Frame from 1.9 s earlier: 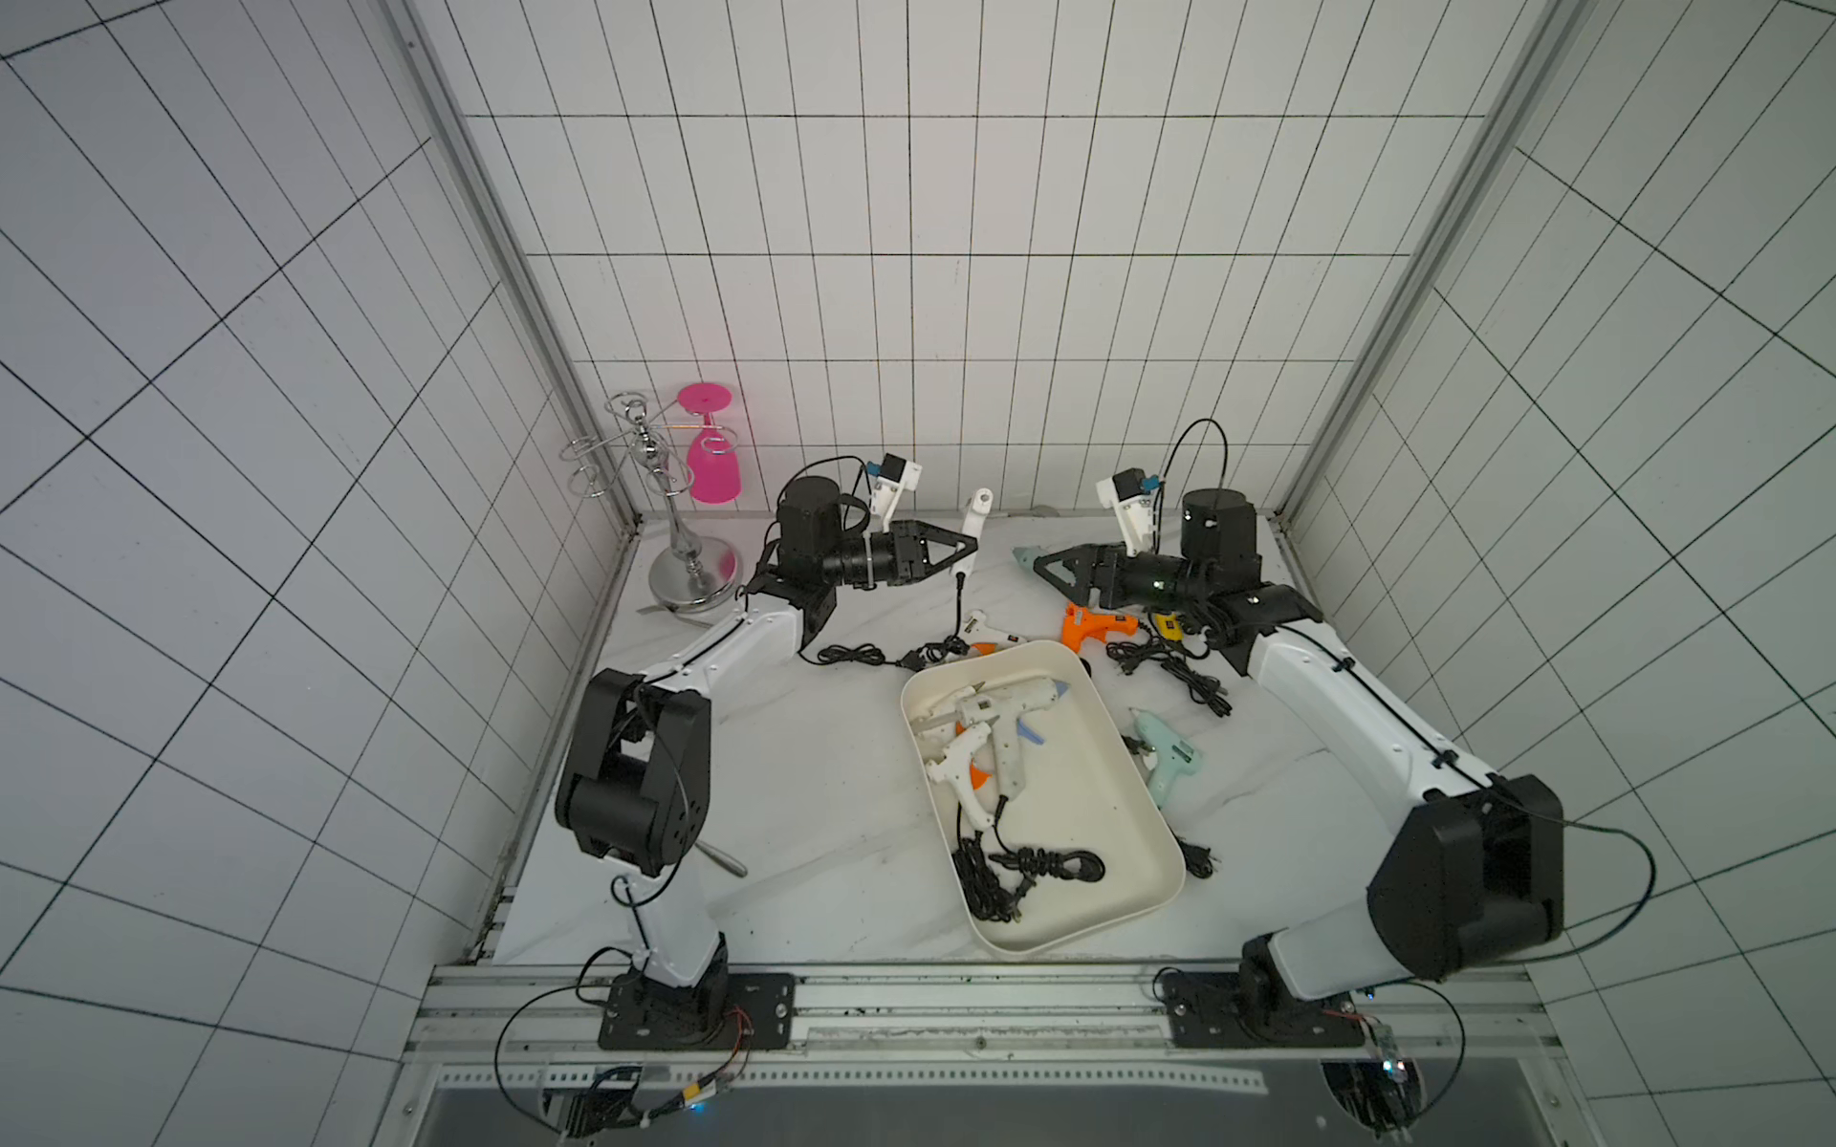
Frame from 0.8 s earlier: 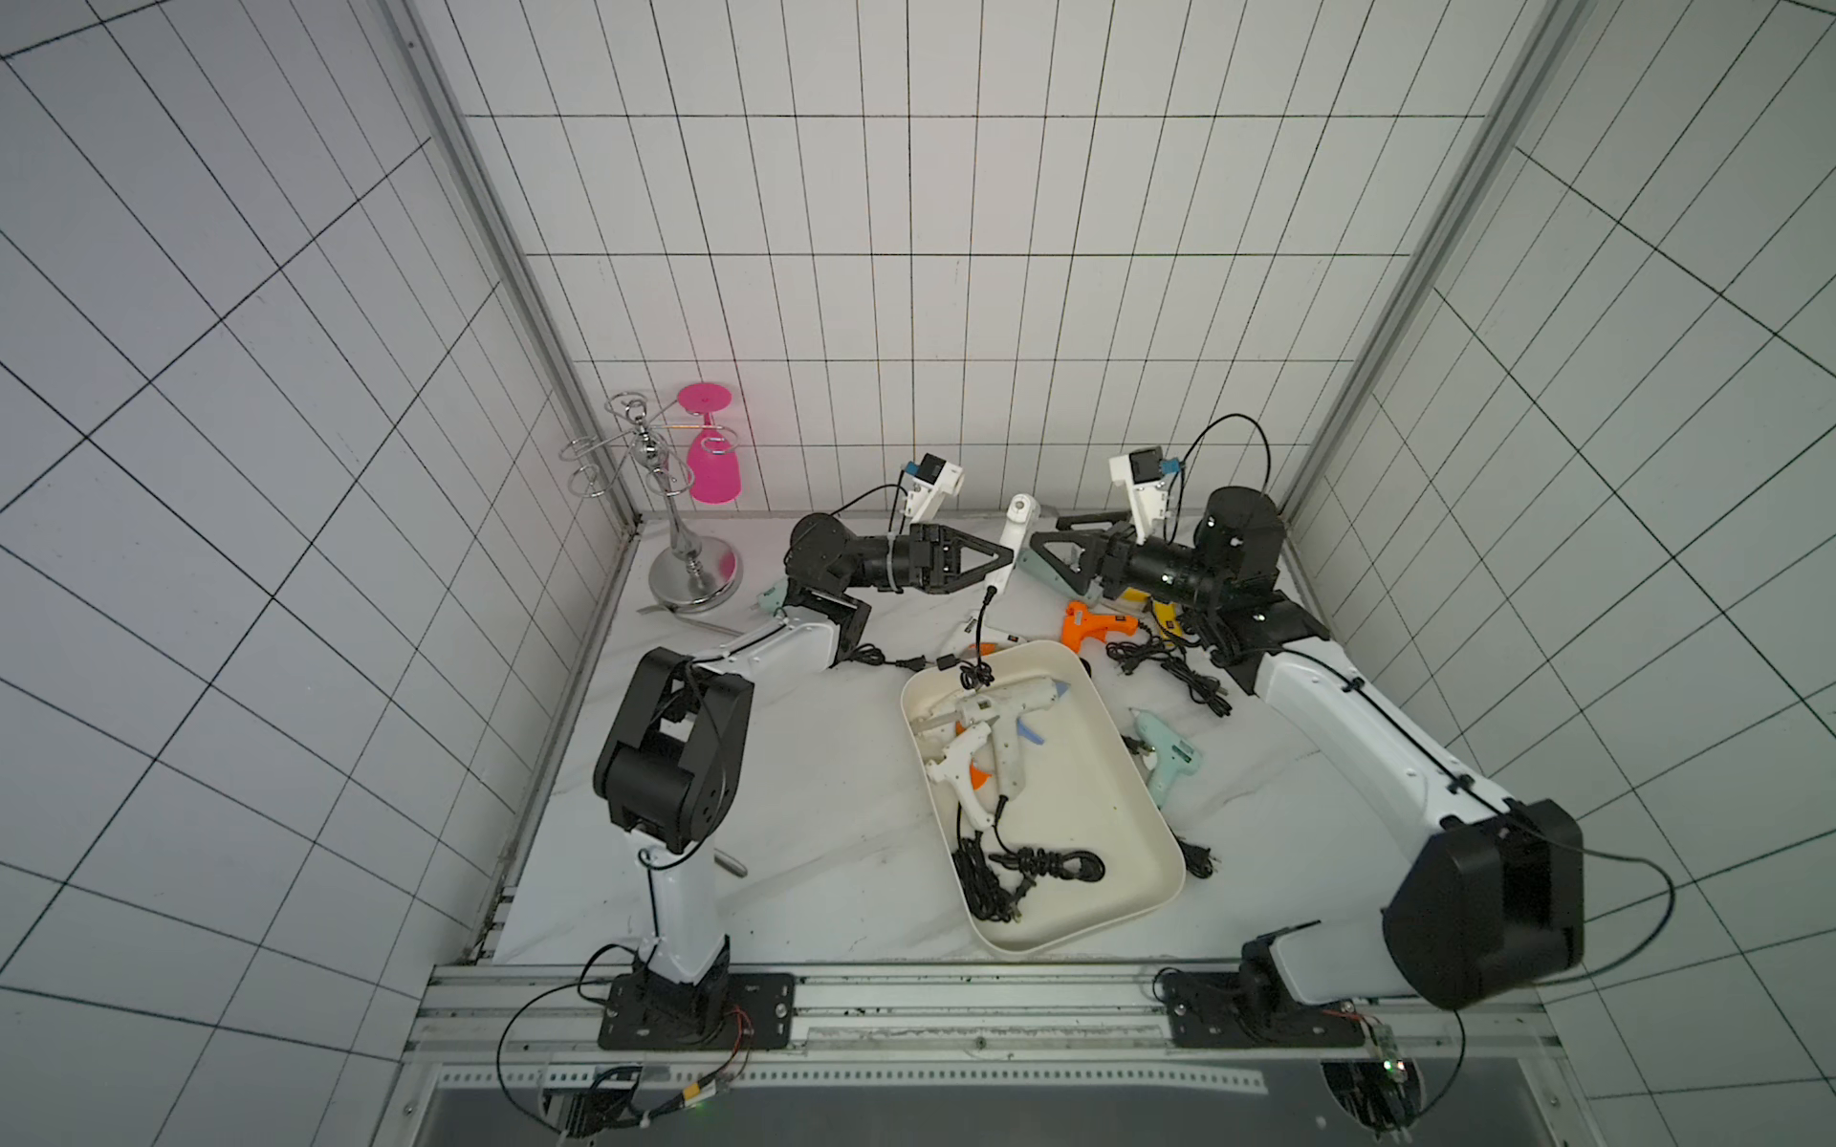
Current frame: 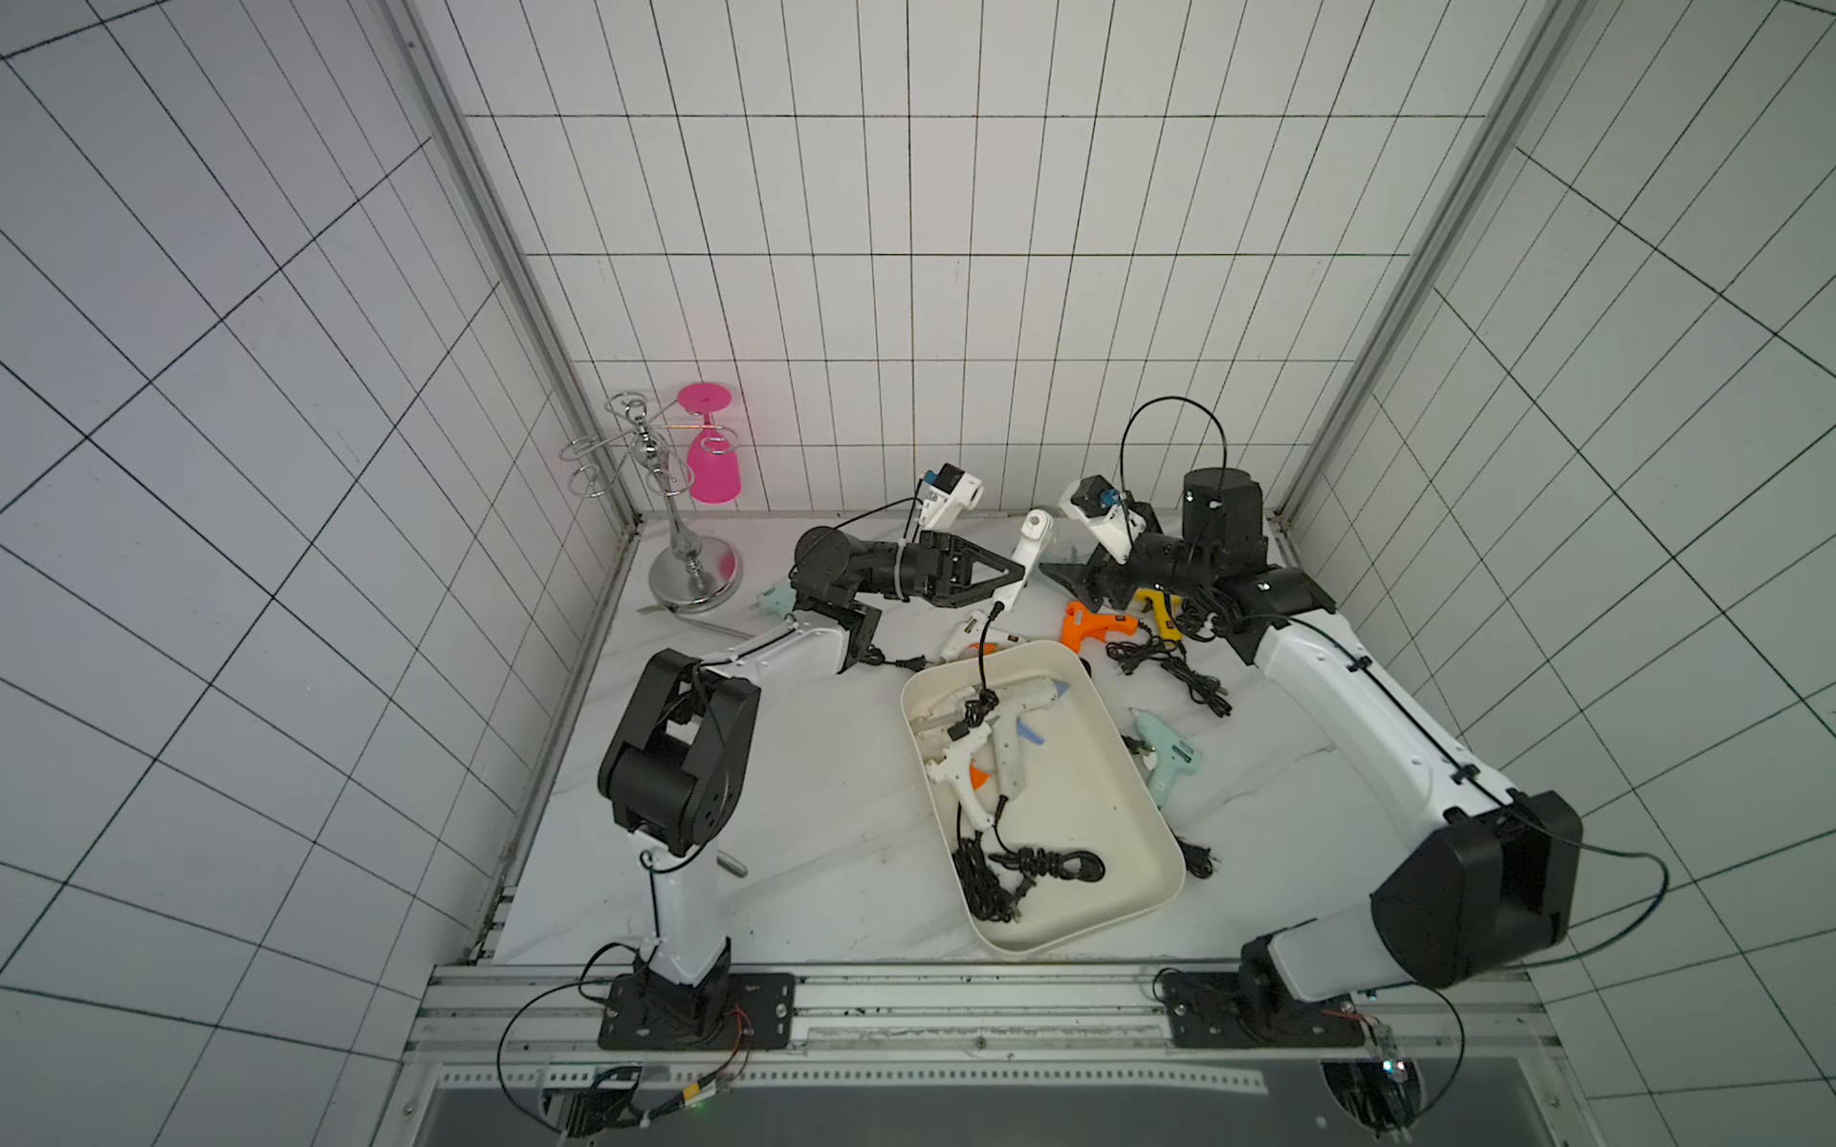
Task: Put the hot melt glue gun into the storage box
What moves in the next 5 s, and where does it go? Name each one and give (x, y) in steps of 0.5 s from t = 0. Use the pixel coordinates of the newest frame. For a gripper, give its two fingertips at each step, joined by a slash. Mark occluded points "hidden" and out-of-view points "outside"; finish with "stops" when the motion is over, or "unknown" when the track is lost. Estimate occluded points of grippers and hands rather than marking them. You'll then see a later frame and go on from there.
white glue gun with orange trigger: (1027, 553) (1027, 562) (1055, 584) (1085, 635) (1059, 704) (1004, 749) (993, 739) (1003, 737) (1022, 752) (1038, 766) (1004, 827)
cream storage box: (1041, 794) (1041, 794) (1041, 794) (1041, 794) (1041, 794) (1041, 794) (1032, 778) (1028, 768) (1031, 767) (1033, 766) (990, 825)
white glue gun with orange trigger: (964, 768) (964, 768) (964, 768) (964, 768) (964, 768) (964, 768) (957, 752) (954, 743) (956, 743) (958, 743) (921, 783)
large white glue gun with blue trigger: (1004, 720) (1004, 720) (1004, 720) (1004, 720) (1004, 720) (1004, 720) (997, 705) (993, 697) (994, 697) (995, 697) (974, 748)
robot's left gripper: (1024, 576)/(1022, 573) (1028, 588)/(1026, 584) (1002, 591)/(1007, 574) (904, 553)/(962, 567) (861, 592)/(925, 602) (834, 600)/(901, 606) (829, 620)/(895, 625) (834, 663)/(899, 657) (878, 702)/(934, 691) (905, 725)/(927, 719) (877, 755)/(879, 754)
robot's right gripper: (1040, 567)/(1072, 514) (1026, 557)/(1040, 528) (1051, 573)/(1063, 549) (1111, 636)/(1123, 611) (1104, 707)/(1107, 681) (1039, 748)/(1034, 726) (1012, 717)/(1006, 673) (1040, 699)/(1047, 628) (985, 729)/(1006, 658) (1058, 643)/(1118, 614) (1086, 618)/(1155, 615)

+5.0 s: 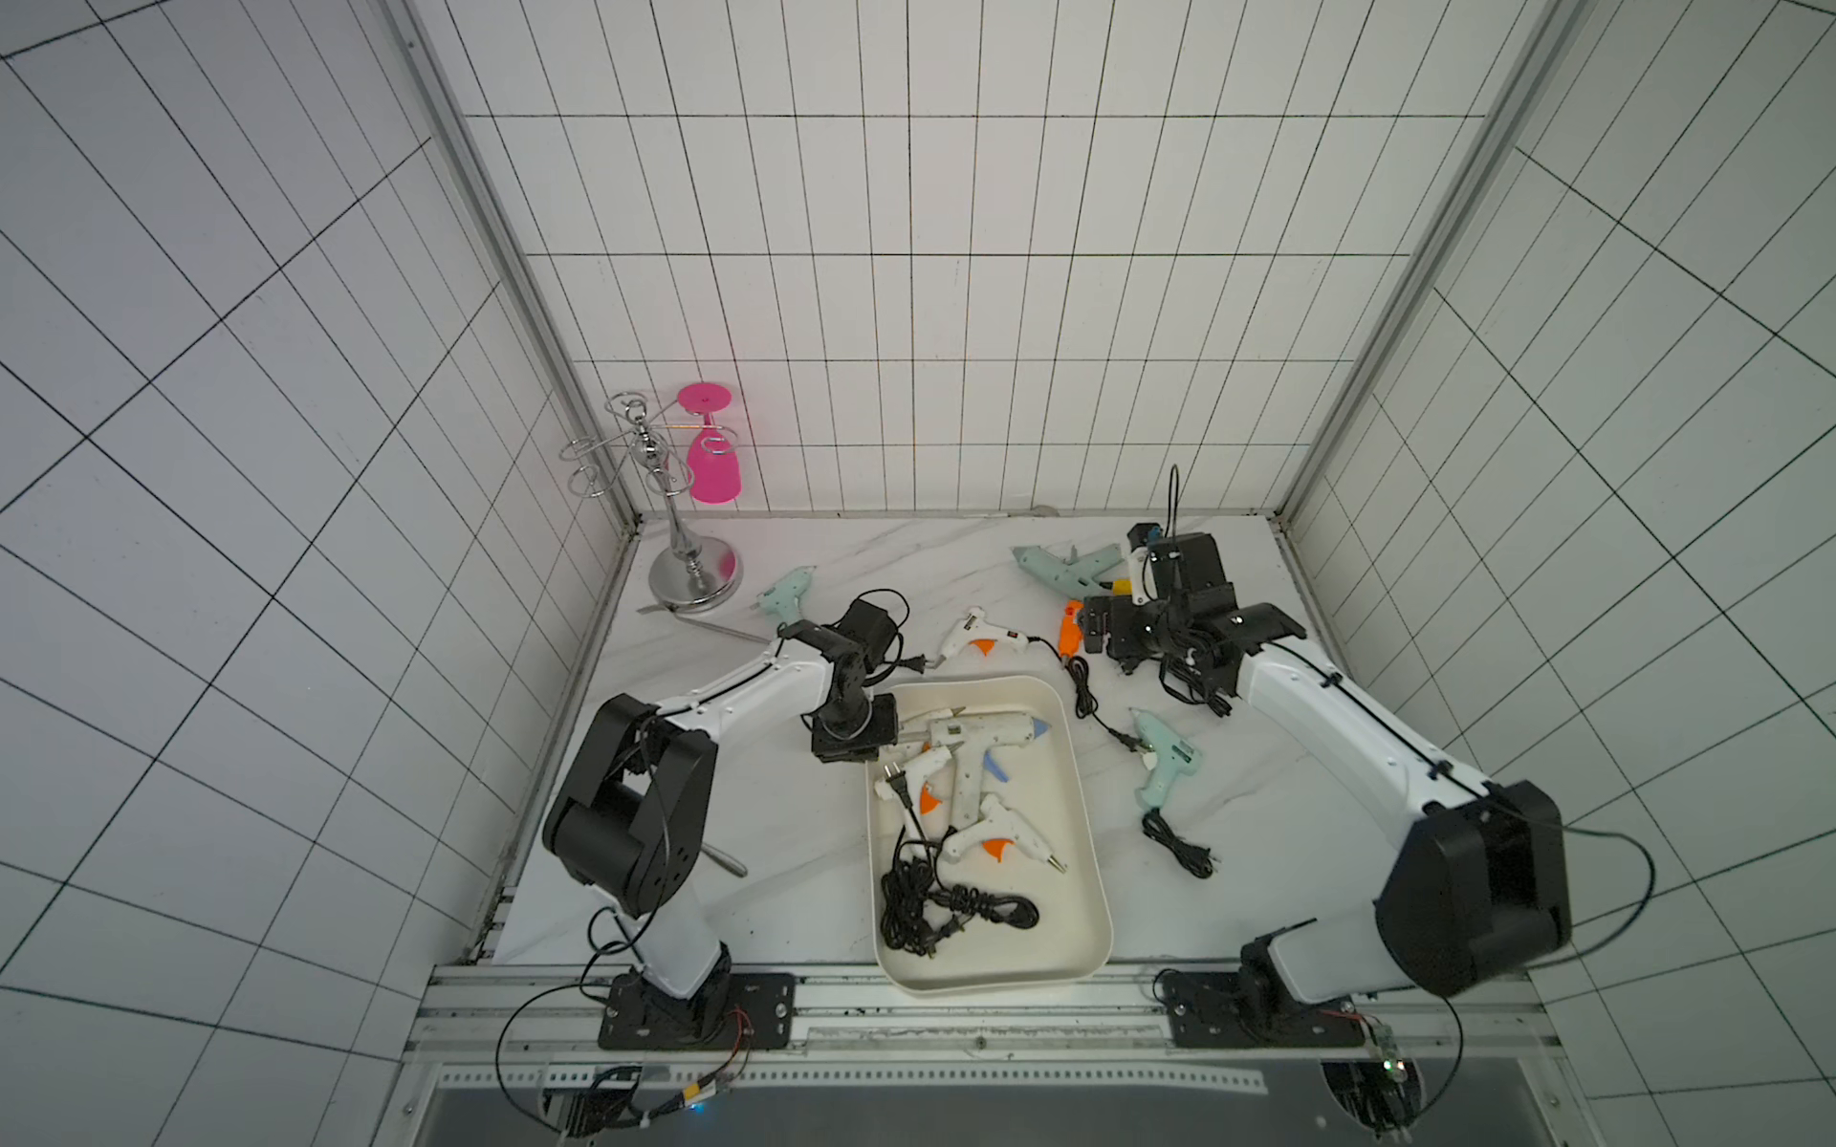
white glue gun with orange trigger: (1001, 832) (932, 809) (934, 814) (938, 814) (944, 806) (995, 717) stops
white glue gun with orange trigger: (978, 637) (978, 637) (978, 637) (978, 631) (981, 602) (1050, 459) (1016, 507) (988, 548) (972, 572) (967, 583) (957, 595)
cream storage box: (987, 829) (915, 809) (917, 812) (921, 812) (929, 803) (978, 703) stops
white glue gun with orange trigger: (918, 786) (843, 771) (847, 773) (852, 771) (861, 763) (912, 682) stops
large white glue gun with blue trigger: (973, 751) (886, 728) (894, 732) (901, 728) (909, 723) (950, 642) stops
robot's left gripper: (873, 758)/(875, 758) (791, 762)/(793, 761) (797, 761)/(799, 761) (804, 753)/(805, 752) (816, 744)/(818, 743) (866, 671)/(868, 670) (883, 587)/(946, 588) (912, 530)/(974, 554) (917, 513)/(975, 549) (955, 529)/(972, 542) (958, 528)/(976, 540)
robot's right gripper: (1082, 618)/(1151, 615) (1015, 619)/(1069, 597) (1020, 656)/(1054, 616) (1007, 643)/(1029, 619) (1009, 626)/(1019, 619) (1063, 497)/(1076, 495) (1030, 540)/(1037, 543) (990, 586)/(993, 590) (979, 605)/(981, 609) (966, 617)/(970, 625) (1023, 609)/(1061, 632)

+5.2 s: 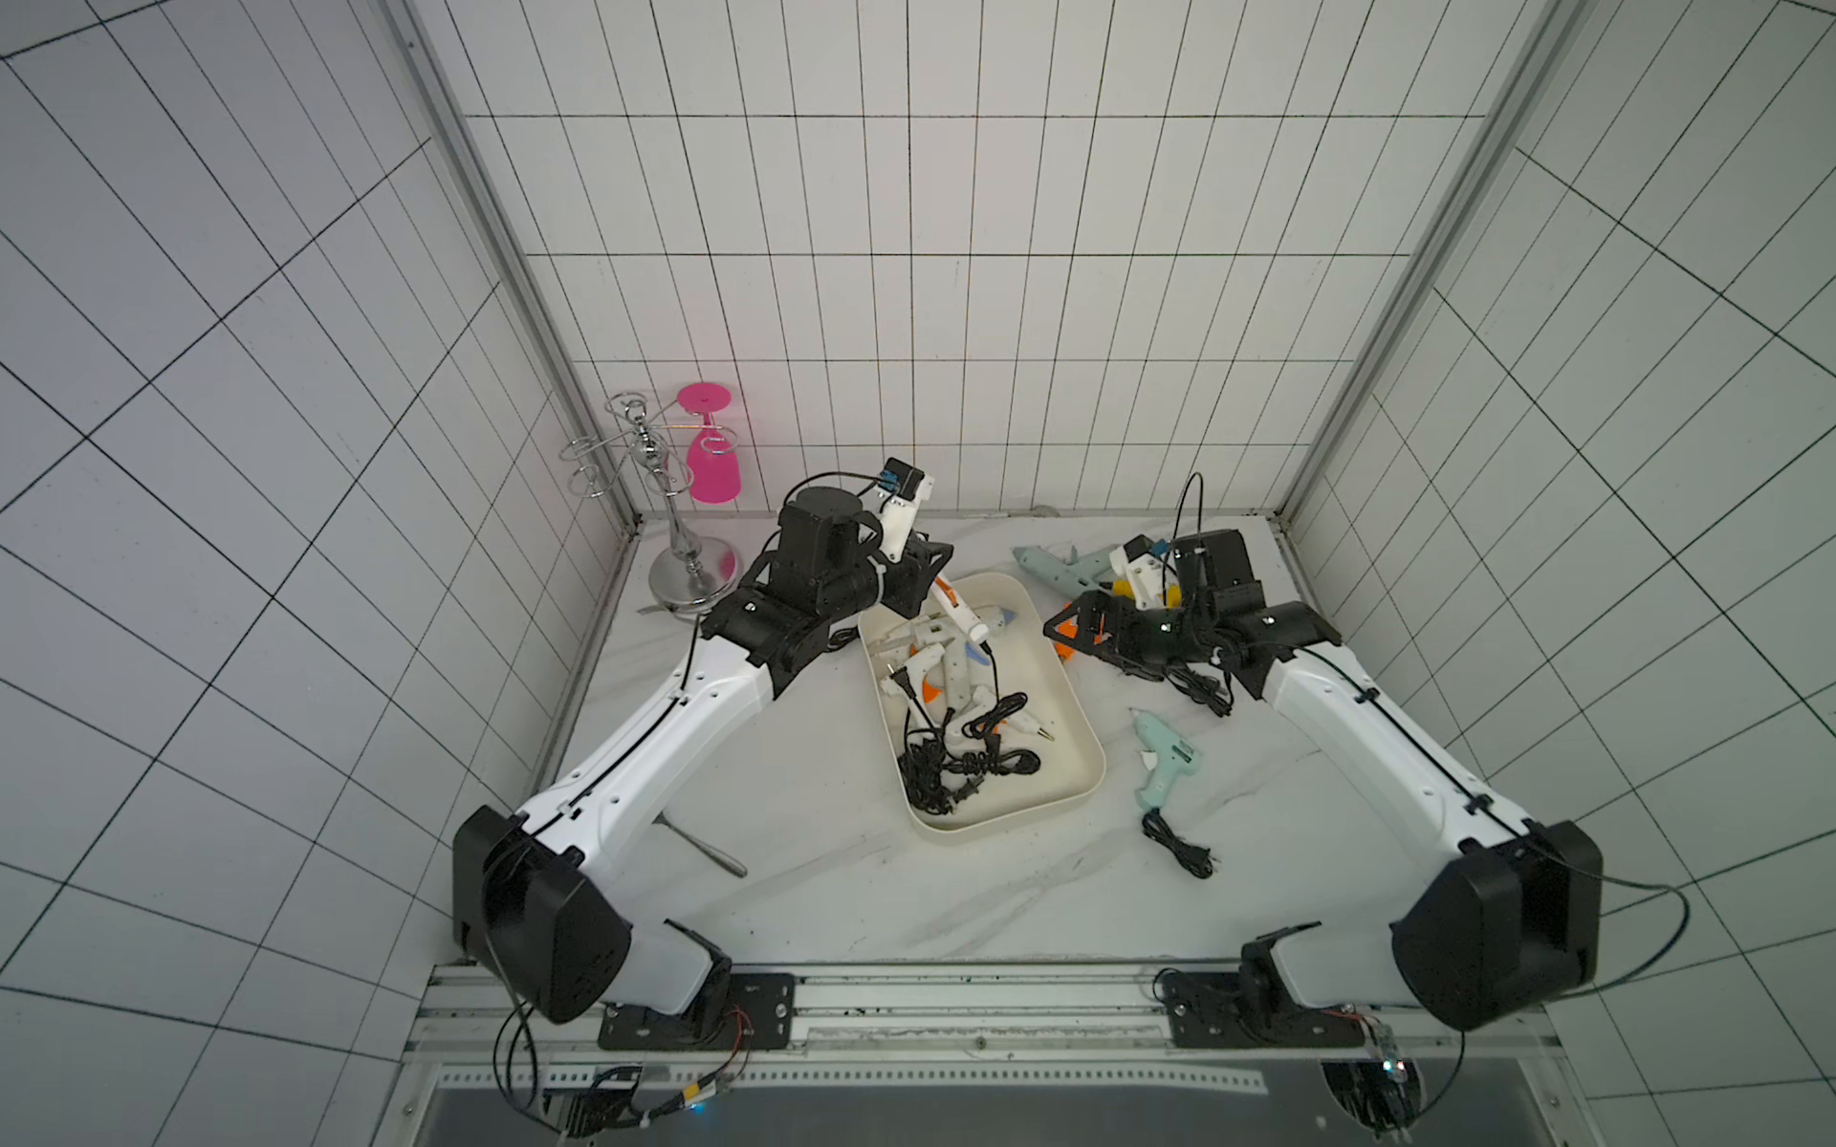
white glue gun with orange trigger: (953, 599) (935, 654) (929, 682) stops
small mint glue gun: (1162, 751) (1162, 751) (1162, 751) (1162, 751) (1162, 751) (1162, 751) (1161, 751) (1150, 747) (1106, 692) (1062, 636) (1026, 612)
robot's left gripper: (930, 541)/(949, 551) (930, 626)/(947, 636) (929, 645)/(944, 657) (910, 632)/(938, 655) (890, 585)/(946, 621) (867, 594)/(933, 615) (873, 605)/(938, 625) (868, 610)/(933, 630) (879, 608)/(944, 626) (946, 556)/(998, 585) (964, 551)/(1011, 583)
robot's right gripper: (1044, 629)/(1093, 650) (1065, 649)/(1123, 666) (1114, 665)/(1182, 686) (1128, 691)/(1197, 714) (1147, 660)/(1215, 686) (1151, 724)/(1217, 751) (1135, 780)/(1178, 796) (1141, 785)/(1164, 794) (1146, 747)/(1165, 756) (1069, 635)/(1078, 642) (1027, 651)/(1035, 657)

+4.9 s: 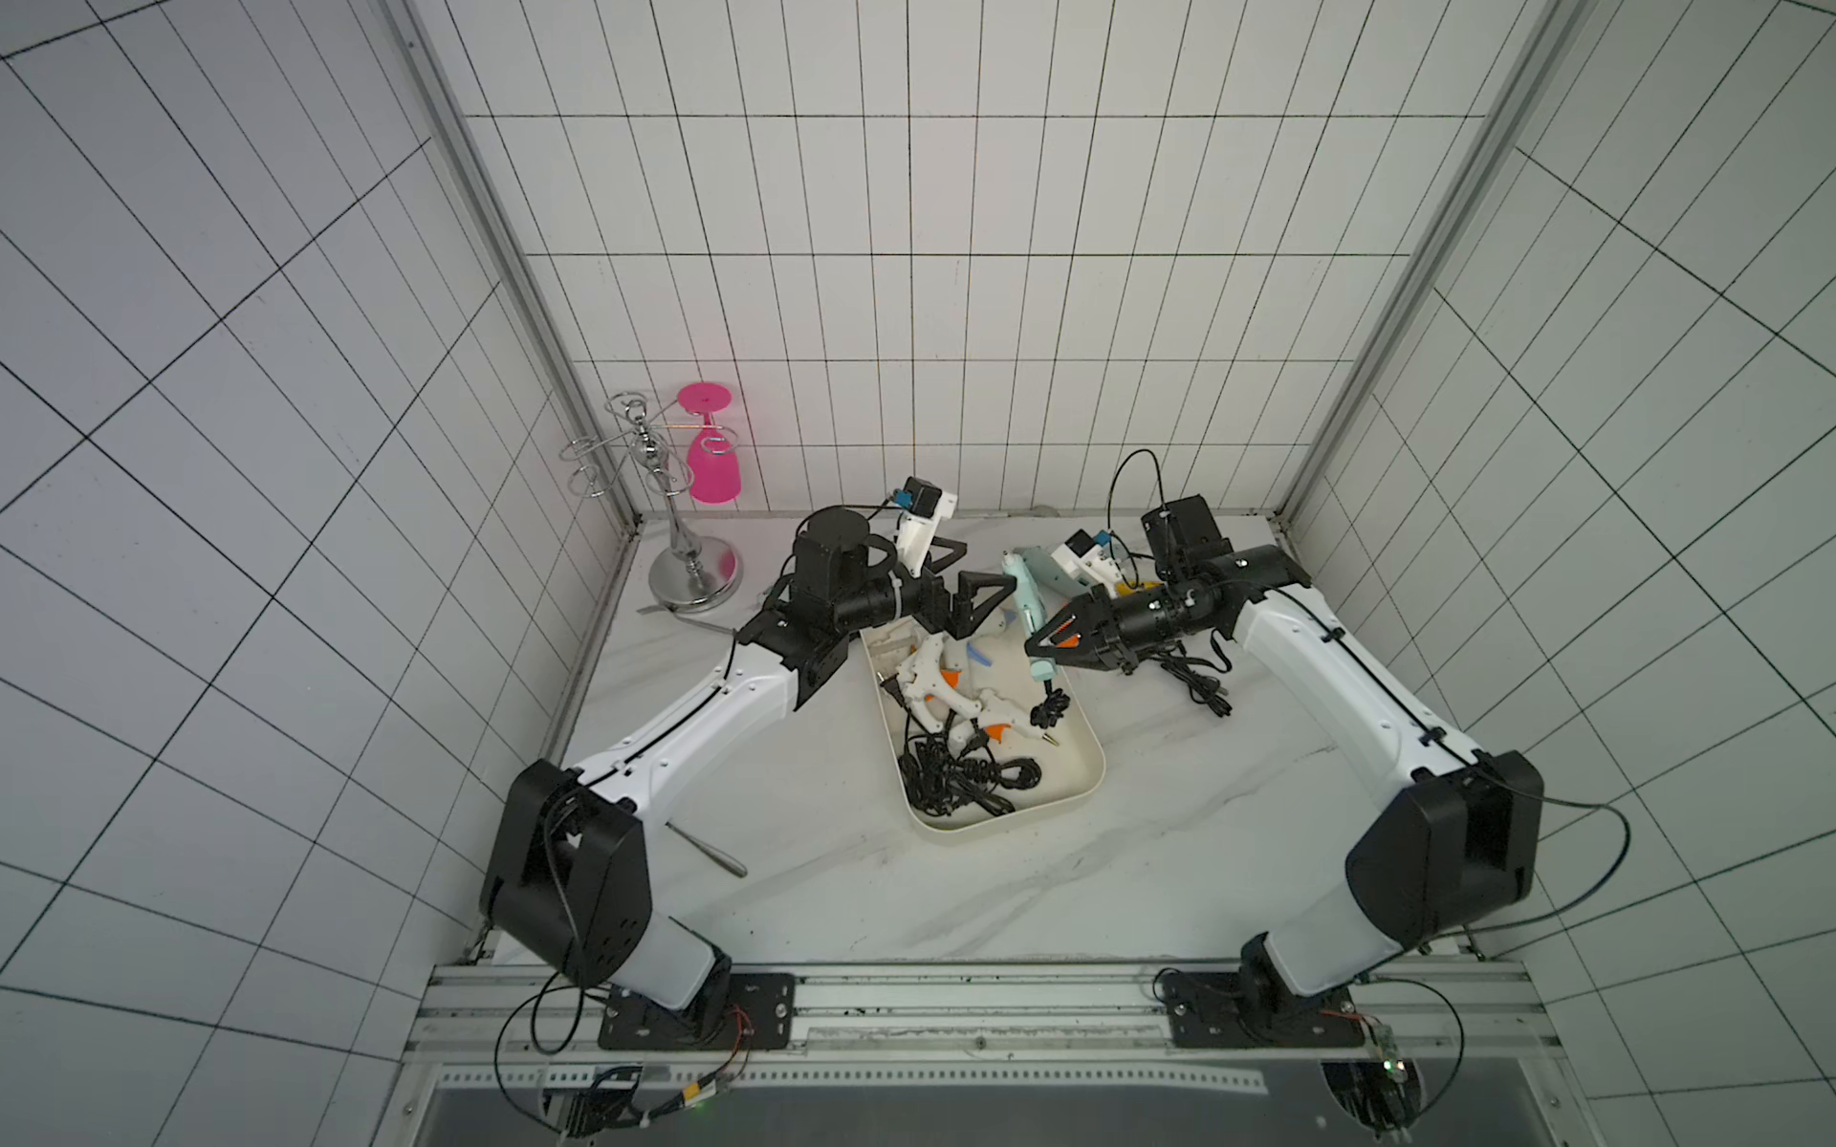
small mint glue gun: (1030, 605) (1009, 642) (1008, 665) (1013, 674) (1007, 680) stops
small mint glue gun: hidden hidden hidden hidden hidden hidden hidden hidden hidden (886, 573) (944, 585)
robot's left gripper: (967, 549)/(1013, 582) (864, 574)/(932, 592) (790, 589)/(865, 594) (763, 605)/(833, 596) (770, 630)/(830, 606) (787, 643)/(839, 617) (786, 629)/(827, 607) (796, 623)/(814, 614) (824, 615)/(842, 603) (866, 617)/(879, 601) (937, 636)/(945, 619)
robot's right gripper: (1028, 648)/(1035, 654) (1026, 671)/(1040, 674) (1028, 698)/(1045, 695) (1016, 696)/(1050, 686) (1017, 708)/(1041, 703) (1003, 679)/(1040, 673) (1001, 663)/(1036, 659) (1008, 647)/(1039, 650) (1022, 638)/(1052, 644) (981, 579)/(999, 579) (948, 560)/(953, 549)

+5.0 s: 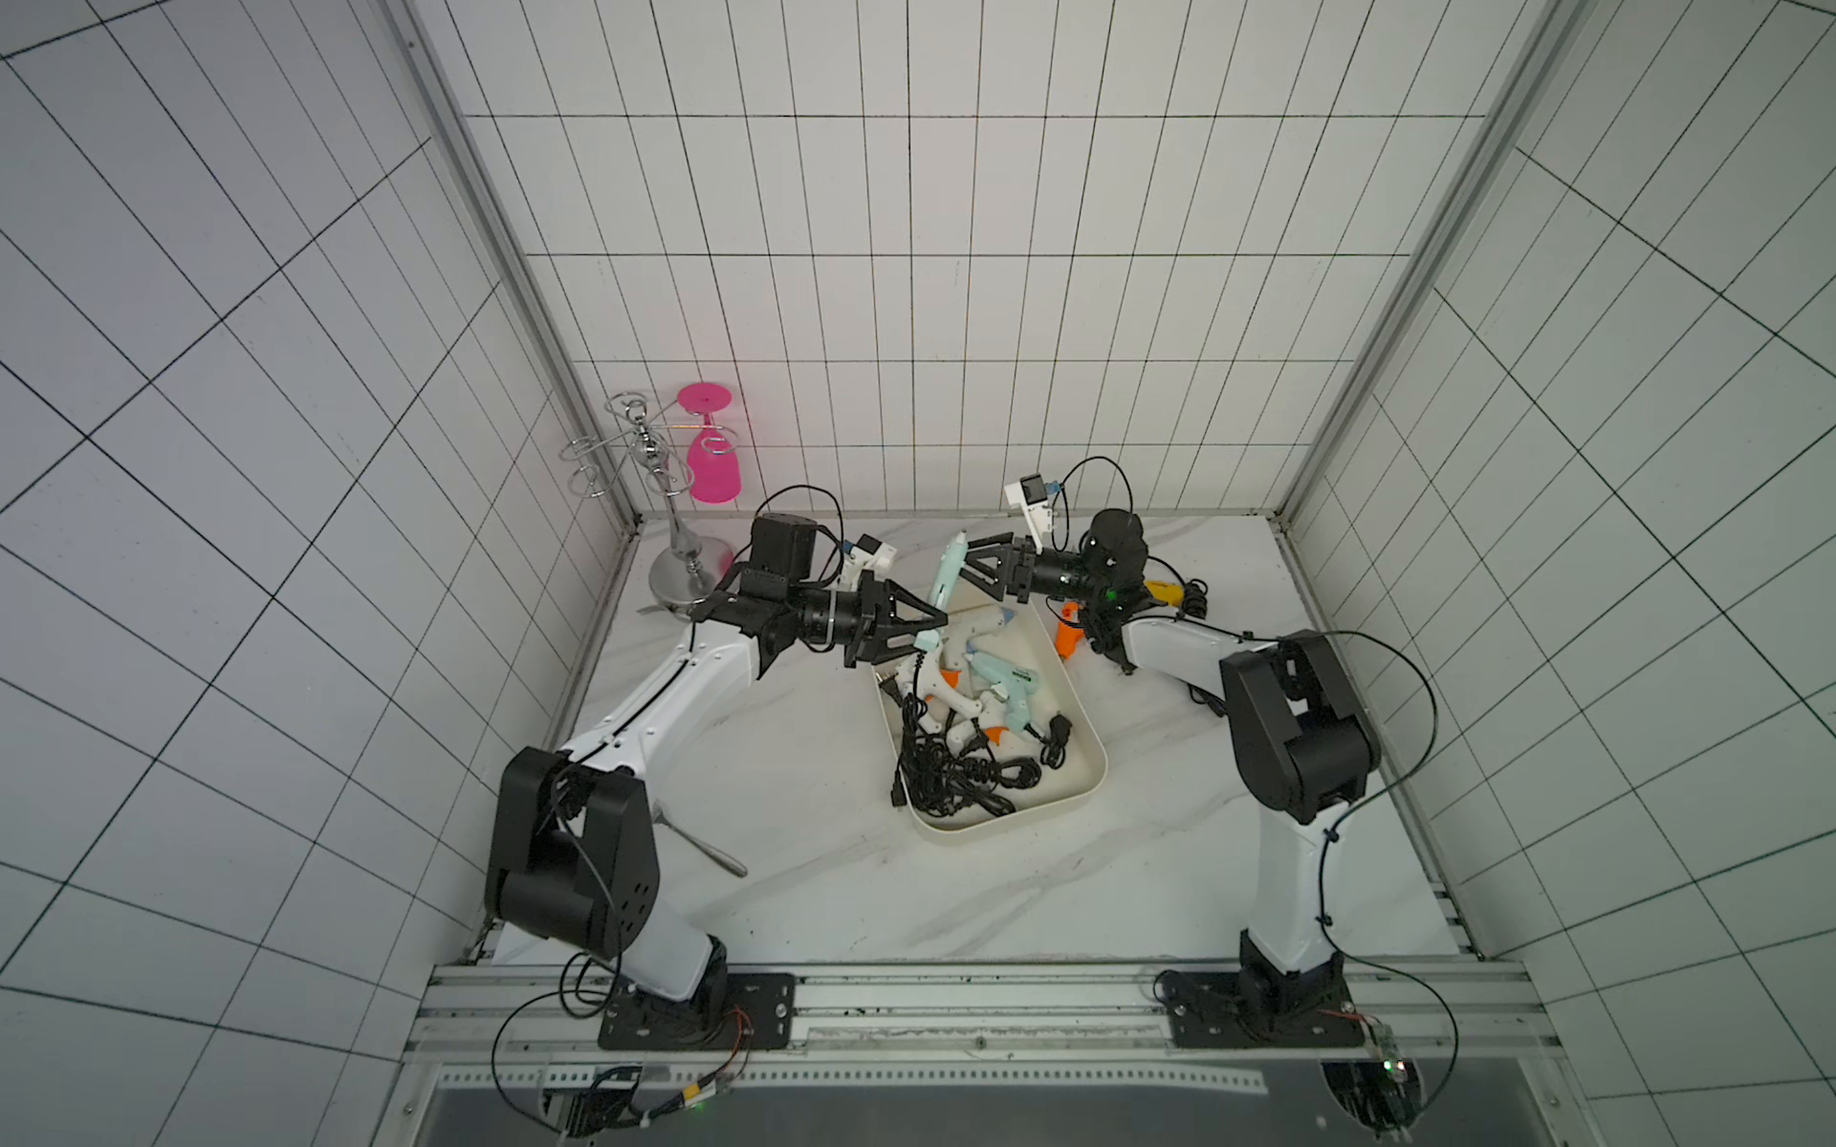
small mint glue gun: (944, 585) (950, 573) (967, 579) (995, 594) (1024, 608) (1053, 649) (1020, 690) (1014, 684) (1009, 676) stops
robot's left gripper: (937, 635)/(945, 619) (945, 623)/(951, 606) (961, 633)/(968, 617) (962, 650)/(974, 628) (858, 630)/(897, 600) (835, 624)/(879, 599) (837, 640)/(880, 614) (834, 644)/(879, 620) (826, 648)/(873, 625) stops
robot's right gripper: (948, 560)/(953, 549) (980, 561)/(984, 548) (958, 579)/(959, 561) (962, 579)/(964, 568) (1006, 609)/(1021, 596) (1036, 638)/(1053, 617) (992, 687)/(1006, 666) (982, 677)/(1012, 639) (995, 660)/(1017, 641) (1009, 689)/(1024, 682) (990, 668)/(1007, 662)

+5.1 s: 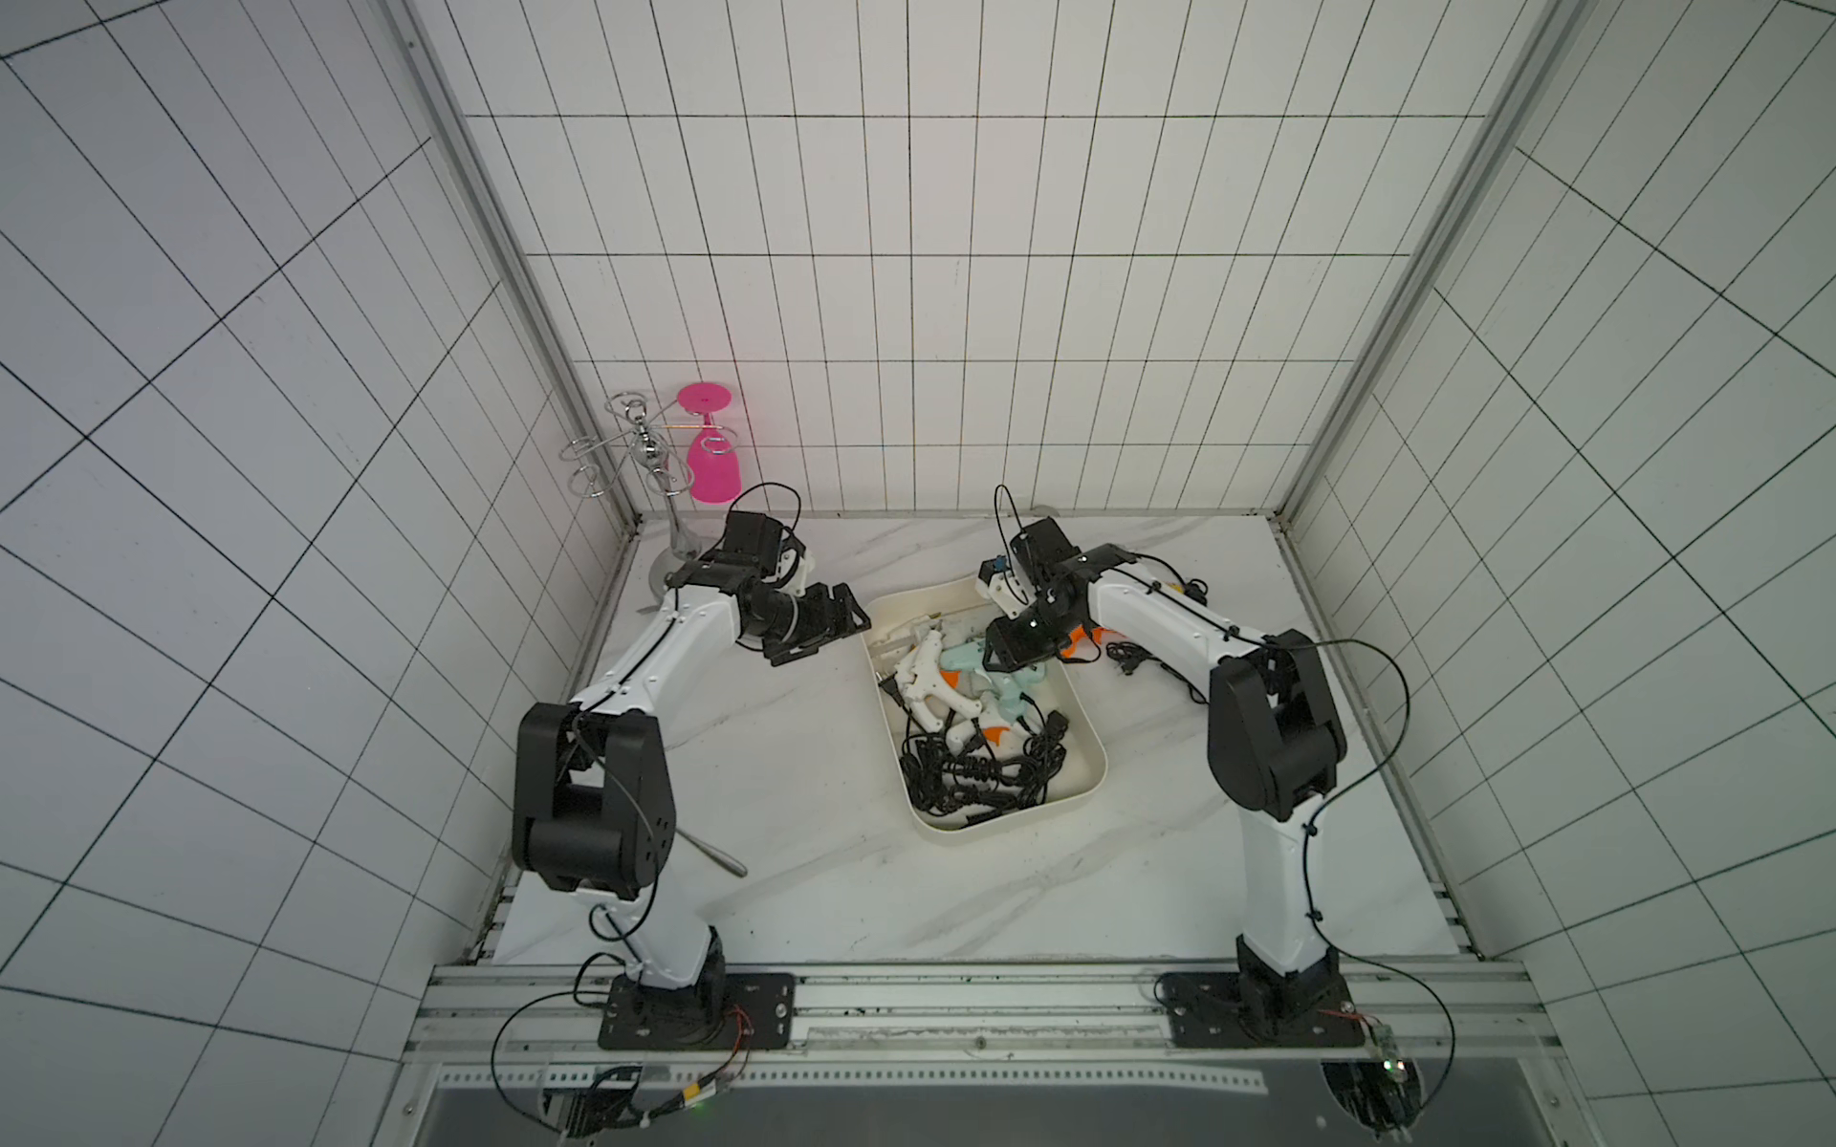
large pale green glue gun: (1073, 573) (1073, 573) (1073, 573) (1073, 573) (1073, 568) (1055, 571) (1036, 574) (1021, 583) (1026, 605) (1031, 617) (1033, 628)
robot's left gripper: (820, 647)/(869, 625) (839, 660)/(889, 641) (845, 676)/(896, 658) (843, 683)/(894, 665) (841, 697)/(892, 678) (847, 657)/(896, 642) (899, 617)/(943, 596) (977, 617)/(1011, 590) (1016, 602)/(1030, 585) (1030, 610)/(1040, 595) (1033, 613)/(1042, 593)
robot's right gripper: (988, 665)/(1010, 657) (1050, 565)/(1102, 558) (1057, 593)/(1102, 579) (1067, 598)/(1099, 588) (1064, 600)/(1084, 593) (1055, 572)/(1077, 566) (1043, 593)/(1066, 586) (1024, 620)/(1049, 612) (1023, 641)/(1047, 632) (1047, 632)/(1105, 597) (1088, 675)/(1126, 623)

